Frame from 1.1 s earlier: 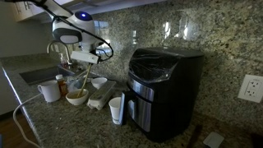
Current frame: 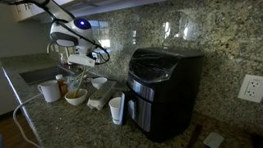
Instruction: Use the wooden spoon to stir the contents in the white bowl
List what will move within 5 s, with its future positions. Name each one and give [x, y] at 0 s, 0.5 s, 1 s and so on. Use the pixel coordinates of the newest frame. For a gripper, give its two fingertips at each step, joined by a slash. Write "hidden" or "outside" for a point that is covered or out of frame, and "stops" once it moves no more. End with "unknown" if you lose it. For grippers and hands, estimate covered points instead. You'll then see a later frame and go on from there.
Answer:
wooden spoon: [80, 84] [82, 83] [83, 83] [83, 83] [84, 82] [84, 80] [85, 79] [86, 78] [85, 83] [84, 89] [83, 96]
gripper: [88, 65]/[86, 64] [91, 65]/[89, 65] [91, 65]/[89, 65] [91, 65]/[89, 65] [92, 63]/[90, 63] [92, 60]/[90, 59] [93, 55]/[91, 55] [96, 54]/[94, 54] [101, 56]/[99, 56] [106, 63]/[104, 63] [105, 71]/[103, 70]

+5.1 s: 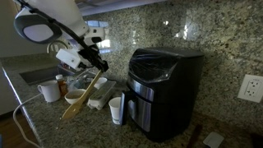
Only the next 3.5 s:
wooden spoon: [82, 98] [80, 104] [80, 108] [85, 110] [88, 116] [88, 122] stops
gripper: [105, 72]/[103, 71] [103, 80]/[102, 79] [103, 85]/[102, 84] [108, 84]/[106, 83] [112, 83]/[105, 80] [114, 77]/[103, 72] [96, 71]/[83, 65] [70, 70]/[54, 60]

